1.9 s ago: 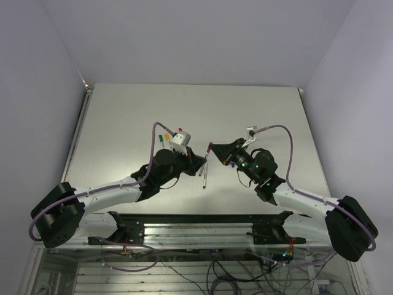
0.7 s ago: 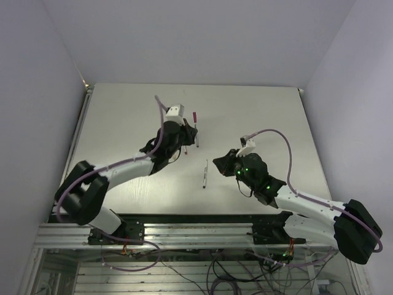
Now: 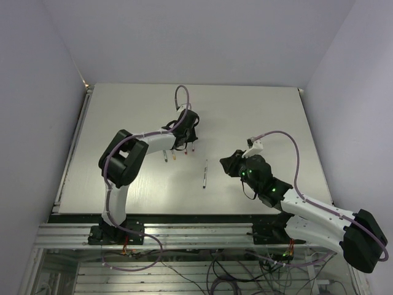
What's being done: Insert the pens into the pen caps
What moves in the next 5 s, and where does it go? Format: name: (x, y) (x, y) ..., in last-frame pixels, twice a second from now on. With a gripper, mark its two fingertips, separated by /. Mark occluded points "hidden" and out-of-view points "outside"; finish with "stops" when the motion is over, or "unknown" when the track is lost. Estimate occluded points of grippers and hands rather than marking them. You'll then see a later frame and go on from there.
robot's left gripper: (193, 137)/(193, 136) (188, 139)/(193, 138) (190, 127)/(196, 126) (199, 155)/(206, 156) (199, 167)/(210, 171) (197, 172)/(209, 176) (200, 174)/(203, 175) (202, 175)/(202, 175) (203, 171)/(203, 171) stops
robot's right gripper: (221, 159)/(224, 160) (222, 159)/(225, 159) (225, 155)/(235, 157) (244, 146)/(253, 151) (245, 149)/(254, 153) (245, 151)/(253, 155) (245, 151)/(252, 155) (243, 153)/(250, 156) (240, 157)/(244, 158) (235, 160)/(241, 161) (233, 158)/(239, 159)

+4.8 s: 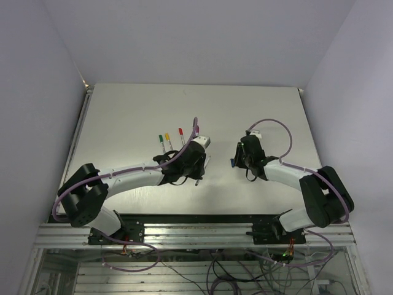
white pen with blue end: (203, 171) (203, 170) (203, 170) (204, 170) (204, 170) (204, 170) (204, 170) (205, 171) (210, 168) (217, 162) (219, 160)
blue pen cap: (232, 163) (232, 163) (232, 163) (232, 163) hidden hidden hidden hidden hidden (230, 142) (230, 140)
robot's left gripper: (203, 172)/(203, 172) (204, 171)/(204, 171) (203, 171)/(203, 171) (204, 171)/(204, 171) (204, 171)/(204, 171) (204, 171)/(204, 171) (204, 171)/(204, 171) (205, 172)/(205, 172) (208, 172)/(208, 172) (218, 163)/(218, 163) (218, 162)/(218, 162)
robot's right gripper: (234, 159)/(241, 160) (231, 158)/(236, 159) (230, 158)/(234, 158) (232, 160)/(236, 160) (231, 161)/(234, 161) (228, 160)/(233, 160) (228, 161)/(230, 161) (233, 165)/(236, 165) (232, 148)/(234, 149) (231, 138)/(233, 138) (235, 131)/(237, 131)

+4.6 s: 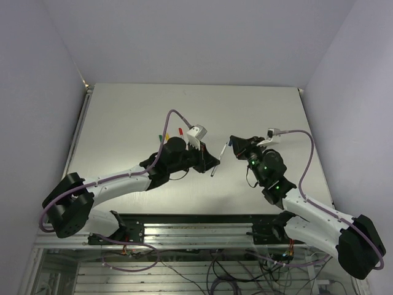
white pen with blue end: (219, 160) (219, 159) (219, 159) (219, 159) (217, 160) (213, 163) (206, 157) (196, 152) (184, 148) (179, 145) (178, 145)
blue pen cap: (230, 142) (230, 139) (229, 137) (226, 140) (222, 145) (216, 149) (208, 143) (195, 138) (182, 135) hidden hidden
robot's left gripper: (219, 162)/(219, 162) (218, 162)/(218, 162) (219, 161)/(219, 161) (219, 161)/(219, 161) (217, 161)/(217, 161) (213, 162)/(213, 162) (208, 161)/(208, 161) (203, 143)/(203, 143) (180, 149)/(180, 149) (180, 144)/(180, 144) (177, 144)/(178, 144)
robot's right gripper: (232, 136)/(234, 136) (235, 130)/(236, 131) (232, 131)/(234, 131) (229, 133)/(231, 133) (223, 140)/(225, 140) (217, 144)/(218, 144) (208, 149)/(210, 149) (210, 159)/(212, 159) (222, 155)/(224, 155) (227, 157)/(229, 157) (227, 158)/(229, 158)

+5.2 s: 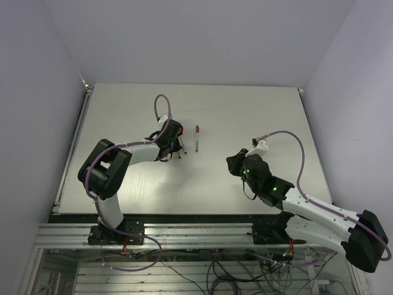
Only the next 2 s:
robot's left gripper: (175, 146)/(178, 145) (174, 144)/(177, 143) (167, 137)/(170, 137) (155, 139)/(158, 138) (153, 144)/(156, 143)
robot's right gripper: (227, 158)/(229, 158) (228, 158)/(230, 159) (247, 153)/(251, 155) (266, 155)/(272, 160) (272, 157)/(280, 167)

